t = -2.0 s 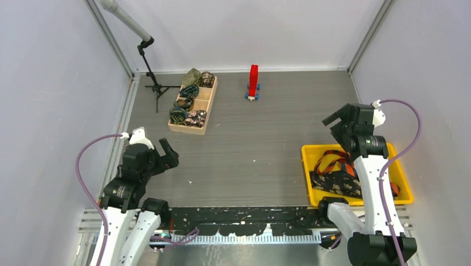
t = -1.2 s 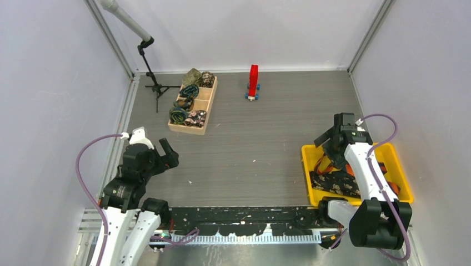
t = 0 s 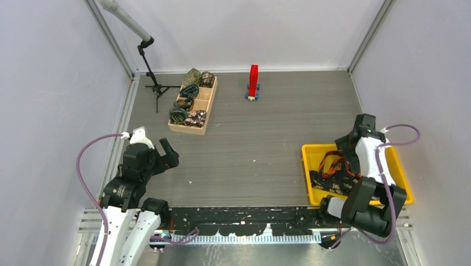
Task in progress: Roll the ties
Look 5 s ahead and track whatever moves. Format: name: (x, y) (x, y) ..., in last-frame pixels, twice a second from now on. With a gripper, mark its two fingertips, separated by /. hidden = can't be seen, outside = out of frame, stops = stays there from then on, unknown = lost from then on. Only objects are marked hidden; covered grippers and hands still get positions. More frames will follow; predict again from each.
orange and navy striped tie: (345, 167) (345, 166) (346, 163) (353, 151) (360, 138) (307, 128) (267, 145) (260, 151) stops
robot's left gripper: (155, 161)/(177, 154) (155, 161)/(177, 154) (155, 161)/(177, 154) (155, 161)/(177, 154) (155, 161)/(177, 154) (155, 161)/(177, 154) (158, 161)/(180, 155) (192, 161)/(213, 160) (208, 159)/(226, 157) (219, 150)/(231, 149) (228, 147)/(229, 146)
robot's right gripper: (340, 151)/(350, 170) (359, 156)/(359, 175) (357, 159)/(355, 175) (355, 161)/(355, 161) (378, 129)/(378, 129) (309, 103)/(309, 103) (245, 127)/(262, 136) (264, 142)/(281, 148) (271, 145)/(286, 147) (272, 143)/(281, 144) (275, 142)/(275, 142)

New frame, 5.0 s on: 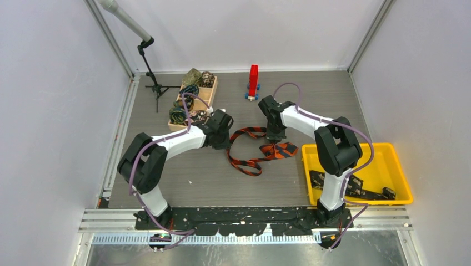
orange and navy striped tie: (261, 150) (261, 145) (258, 125) (244, 116) (232, 137) (221, 159) (221, 154) (220, 149) (220, 131) (226, 108) (230, 98)
robot's left gripper: (227, 147)/(229, 147) (223, 141)/(224, 141) (219, 121)/(219, 121) (209, 114)/(209, 114) (198, 154)/(198, 154) (196, 155)/(196, 156) (197, 135)/(198, 135) (206, 121)/(207, 121) (202, 118)/(203, 118) (204, 119)/(205, 119) (201, 150)/(206, 151)
robot's right gripper: (275, 142)/(275, 142) (279, 132)/(280, 132) (289, 106)/(290, 106) (289, 90)/(289, 90) (265, 116)/(276, 106) (250, 143)/(261, 132) (232, 146)/(240, 146) (214, 155)/(219, 155) (209, 123)/(215, 125) (251, 79)/(258, 83) (252, 102)/(261, 104)

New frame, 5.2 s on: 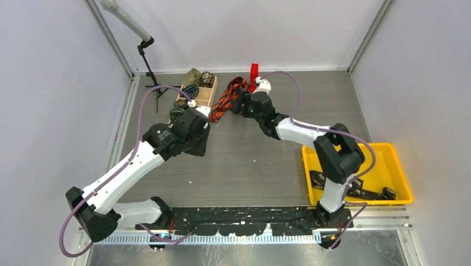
orange and navy striped tie: (230, 98) (230, 98) (230, 98) (231, 99) (233, 101) (234, 100) (234, 100) (240, 105) (242, 108) (226, 98) (197, 104)
robot's left gripper: (199, 148)/(205, 149) (187, 157)/(193, 159) (186, 165)/(190, 166) (185, 170)/(188, 171) (186, 170)/(189, 170) (186, 170)/(190, 170) (187, 170)/(190, 170) (187, 169)/(191, 170) (183, 162)/(205, 165) (189, 149)/(210, 150) (192, 147)/(211, 150)
robot's right gripper: (234, 104)/(248, 106) (234, 92)/(249, 94) (235, 85)/(248, 86) (236, 89)/(248, 91) (240, 92)/(254, 93) (247, 87)/(260, 89) (245, 95)/(256, 97) (252, 99)/(253, 99) (266, 92)/(266, 92) (230, 66)/(230, 66) (174, 58)/(174, 57)

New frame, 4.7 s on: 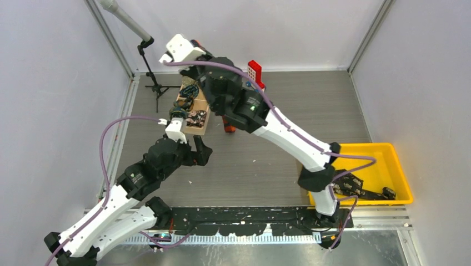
orange and navy striped tie: (214, 89) (182, 117) (232, 134) (233, 134) (233, 134) (235, 134) (236, 134) (238, 134) (244, 132) (251, 130) (252, 130)
robot's left gripper: (192, 147)/(211, 149) (180, 147)/(198, 151) (178, 153)/(196, 154) (171, 156)/(188, 155) (166, 157)/(182, 155) (163, 153)/(180, 154) (160, 154)/(177, 155) (159, 154)/(176, 155) (160, 154)/(175, 155) (160, 154)/(175, 155) (155, 154)/(180, 156)
robot's right gripper: (200, 49)/(201, 49) (205, 71)/(205, 71) (262, 111)/(262, 111) (263, 108)/(264, 107) (250, 138)/(259, 122) (254, 120)/(266, 122) (265, 132)/(274, 137) (273, 130)/(280, 135) (293, 121)/(299, 126) (307, 108)/(313, 112) (296, 87)/(307, 93)

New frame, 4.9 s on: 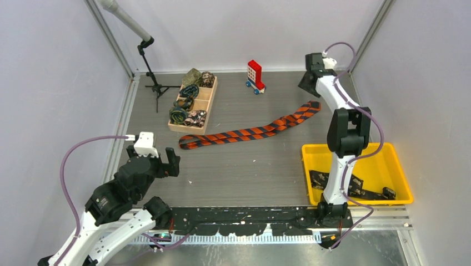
orange and navy striped tie: (252, 130) (252, 130) (255, 130) (255, 130) (255, 130) (262, 134) (269, 137) stops
robot's left gripper: (155, 154)/(180, 156) (155, 155)/(179, 156) (155, 155)/(178, 156) (157, 155)/(181, 157) (159, 156)/(182, 157) (159, 156)/(182, 157) (178, 160)/(195, 159) (191, 156)/(203, 154) (199, 155)/(205, 153) (196, 164)/(202, 162) (185, 161)/(205, 155)
robot's right gripper: (304, 89)/(315, 94) (263, 110)/(272, 113) (275, 124)/(282, 127) (246, 122)/(252, 124) (216, 131)/(219, 132) (222, 139)/(224, 139) (240, 147)/(242, 147) (233, 141)/(234, 141) (218, 145)/(219, 145) (222, 155)/(222, 155) (222, 155)/(223, 155)

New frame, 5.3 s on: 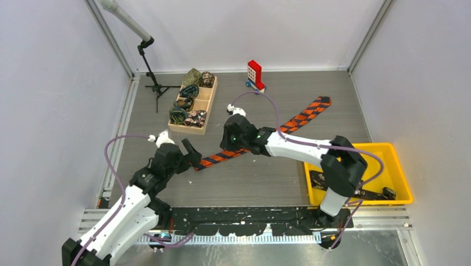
orange and navy striped tie: (269, 136) (269, 136) (269, 136) (269, 136) (268, 136) (267, 136) (264, 138) (261, 139) (257, 140) (255, 142) (252, 144)
robot's left gripper: (182, 163)/(200, 154) (186, 172)/(200, 162) (190, 171)/(197, 164) (191, 169)/(197, 163) (194, 166)/(196, 164) (192, 164)/(193, 164) (190, 165)/(191, 165) (188, 167)/(189, 167) (186, 168)/(187, 167) stops
robot's right gripper: (222, 145)/(224, 145) (225, 139)/(238, 140) (222, 142)/(234, 143) (221, 144)/(231, 145) (221, 145)/(231, 146) (218, 149)/(227, 150) (198, 158)/(199, 158) (194, 167)/(194, 167) (195, 170)/(195, 170) (189, 170)/(189, 170) (187, 172)/(187, 172)

